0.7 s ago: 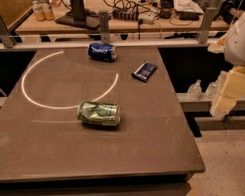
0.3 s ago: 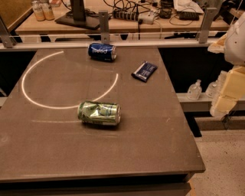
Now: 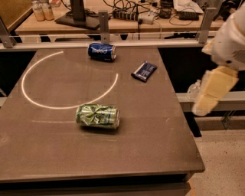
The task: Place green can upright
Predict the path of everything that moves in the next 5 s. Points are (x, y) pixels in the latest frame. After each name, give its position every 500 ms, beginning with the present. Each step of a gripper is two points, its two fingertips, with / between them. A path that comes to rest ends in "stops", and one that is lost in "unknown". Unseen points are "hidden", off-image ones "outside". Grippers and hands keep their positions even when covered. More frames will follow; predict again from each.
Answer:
green can: (98, 116) (98, 115) (98, 115) (98, 116) (98, 116) (98, 116) (98, 116) (102, 108) (116, 105) (137, 101) (140, 86)
robot gripper: (198, 112)/(204, 50) (156, 113)/(169, 52) (122, 118)/(138, 59) (99, 125)/(115, 67) (93, 133)/(108, 75) (87, 141)/(100, 84) (88, 138)/(96, 96) (92, 123)/(99, 99) (104, 116)/(113, 97) (122, 109)/(133, 90) (126, 91)/(136, 73)

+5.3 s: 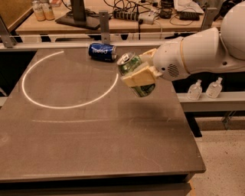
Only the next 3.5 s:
green can: (136, 75) (131, 78) (125, 81) (128, 86) (131, 91) (133, 94) stops
robot gripper: (123, 79)/(133, 61) (120, 84)/(129, 64) (116, 89)/(124, 67) (120, 94)/(128, 72) (124, 98)/(132, 76) (126, 103)/(135, 77) (130, 114)/(137, 74) (147, 118)/(161, 70)

